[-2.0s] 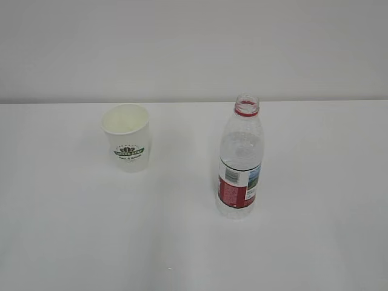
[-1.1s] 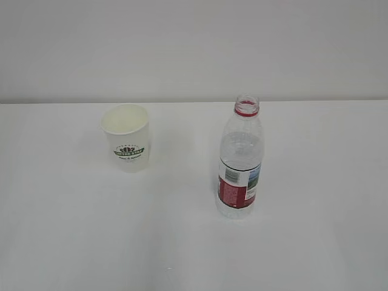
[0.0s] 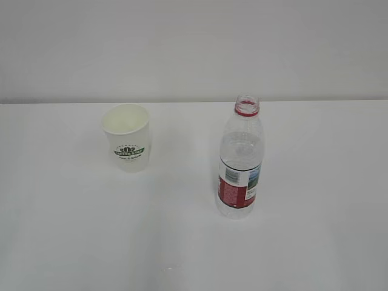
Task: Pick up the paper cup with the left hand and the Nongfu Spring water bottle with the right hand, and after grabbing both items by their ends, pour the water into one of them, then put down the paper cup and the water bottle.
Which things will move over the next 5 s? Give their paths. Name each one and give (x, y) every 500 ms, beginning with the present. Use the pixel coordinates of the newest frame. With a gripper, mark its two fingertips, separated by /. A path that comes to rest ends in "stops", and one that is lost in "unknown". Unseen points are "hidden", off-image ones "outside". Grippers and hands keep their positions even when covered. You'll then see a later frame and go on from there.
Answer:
robot's left gripper: outside outside outside outside outside outside outside/(5, 23) outside/(32, 54) (11, 105)/(46, 112) (13, 171)/(46, 179) (31, 194)/(61, 205)
robot's right gripper: outside outside outside outside outside outside outside (380, 40)/outside (370, 97)/outside (366, 146)/outside (345, 168)/(381, 157)

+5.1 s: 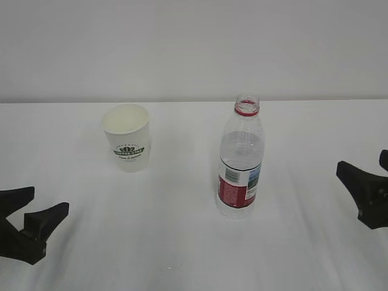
clear water bottle with red label: (241, 159) (241, 159) (241, 159) (241, 159) (241, 159) (241, 159) (241, 159) (240, 159) (238, 157) (234, 155) (235, 152)
robot's left gripper: (34, 195)/(63, 207) (50, 189)/(75, 204) (56, 185)/(81, 199) (56, 186)/(81, 197) (58, 184)/(87, 203) (53, 181)/(86, 200) (53, 181)/(86, 200) (54, 180)/(85, 199) (54, 181)/(84, 198) (52, 180)/(82, 196) (52, 180)/(81, 196)
robot's right gripper: (342, 172)/(377, 161) (331, 204)/(364, 192) (324, 209)/(356, 195) (323, 210)/(355, 195) (303, 222)/(330, 195) (280, 211)/(306, 185) (261, 198)/(282, 172) (251, 187)/(270, 161) (242, 186)/(258, 158) (210, 184)/(225, 157) (207, 176)/(220, 155)

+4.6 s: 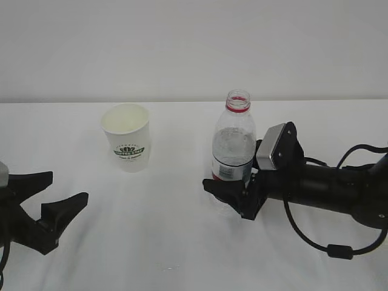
clear water bottle with red label: (233, 155) (235, 151) (238, 148) (249, 144) (266, 140) (282, 136) (286, 136) stops
robot's left gripper: (52, 180)/(82, 196) (51, 180)/(81, 195) (50, 179)/(80, 195) (49, 179)/(78, 194) (48, 178)/(79, 194) (41, 165)/(78, 179) (53, 146)/(83, 158) (47, 143)/(67, 156) (57, 134)/(74, 148) (82, 142)/(94, 163) (89, 145)/(108, 163)
robot's right gripper: (207, 182)/(223, 155) (207, 175)/(220, 155) (211, 175)/(223, 155) (222, 168)/(236, 146) (238, 166)/(254, 141) (245, 166)/(261, 141) stops

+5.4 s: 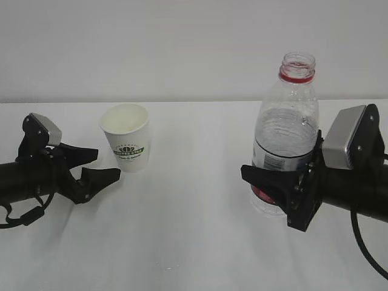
white paper cup with green logo: (127, 138) (127, 138) (126, 135) (133, 132) (137, 130) (141, 129) (143, 132) (147, 135) (150, 139) (145, 131) (132, 110)
clear water bottle with red label: (285, 138) (284, 139) (285, 138) (286, 137) (287, 135) (288, 135) (288, 135) (289, 135) (289, 135) (289, 134) (291, 132)
robot's left gripper: (96, 155)/(116, 170) (109, 147)/(128, 162) (115, 143)/(134, 157) (127, 141)/(146, 154) (127, 133)/(146, 146) (128, 134)/(144, 145) (129, 135)/(145, 147) (134, 139)/(148, 151) (136, 142)/(150, 155) (145, 147)/(157, 162) (142, 126)/(154, 141)
robot's right gripper: (246, 169)/(263, 144) (247, 170)/(263, 145) (247, 169)/(264, 144) (248, 167)/(265, 143) (249, 165)/(266, 142) (249, 165)/(266, 141) (249, 165)/(267, 142) (250, 165)/(268, 142) (250, 165)/(268, 142) (251, 162)/(270, 140) (253, 159)/(272, 138)

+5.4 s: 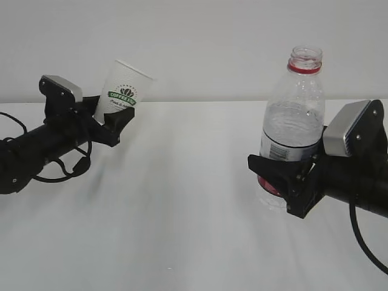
white paper cup with green logo: (122, 94) (108, 88) (102, 76) (100, 81) (98, 86) (96, 90) (97, 86) (92, 88) (78, 105) (77, 129) (102, 151)
clear water bottle with red label: (292, 131) (292, 136) (292, 139) (292, 139) (292, 140) (292, 141) (292, 141) (292, 140) (292, 139) (290, 138) (287, 141)
robot's left gripper: (104, 102)/(125, 111) (90, 95)/(112, 100) (85, 84)/(108, 87) (87, 88)/(110, 91) (87, 91)/(114, 95) (88, 97)/(115, 100) (91, 92)/(115, 95) (84, 92)/(108, 95) (73, 107)/(100, 113) (80, 127)/(105, 139) (113, 150)/(130, 172)
robot's right gripper: (253, 159)/(272, 138) (255, 165)/(274, 144) (256, 168)/(274, 147) (256, 169)/(275, 148) (257, 169)/(276, 148) (257, 169)/(276, 148) (257, 169)/(276, 148) (257, 169)/(276, 148) (256, 168)/(276, 148) (251, 168)/(269, 146) (251, 169)/(269, 147)

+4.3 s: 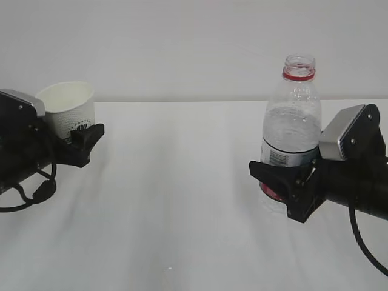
white paper cup with green logo: (70, 119) (91, 144) (121, 163) (150, 182) (170, 190) (179, 185) (188, 179) (193, 173) (193, 173) (193, 169) (191, 164)
clear water bottle with red label: (291, 136) (287, 140) (286, 142) (285, 143) (285, 143) (285, 143) (286, 137) (286, 112) (281, 80) (268, 62) (267, 63)
robot's left gripper: (70, 119)/(97, 129) (105, 142)/(125, 160) (137, 163)/(152, 190) (164, 176)/(177, 208) (187, 181)/(201, 217) (194, 168)/(208, 198) (204, 169)/(216, 205) (207, 164)/(219, 199) (207, 164)/(219, 199) (207, 161)/(219, 195) (204, 155)/(218, 187)
robot's right gripper: (253, 166)/(272, 144) (251, 169)/(269, 147) (251, 170)/(269, 147) (250, 172)/(267, 149) (249, 176)/(266, 151) (249, 176)/(266, 151) (252, 174)/(269, 149) (253, 142)/(271, 116) (254, 113)/(271, 82) (249, 97)/(263, 63) (254, 97)/(265, 61)

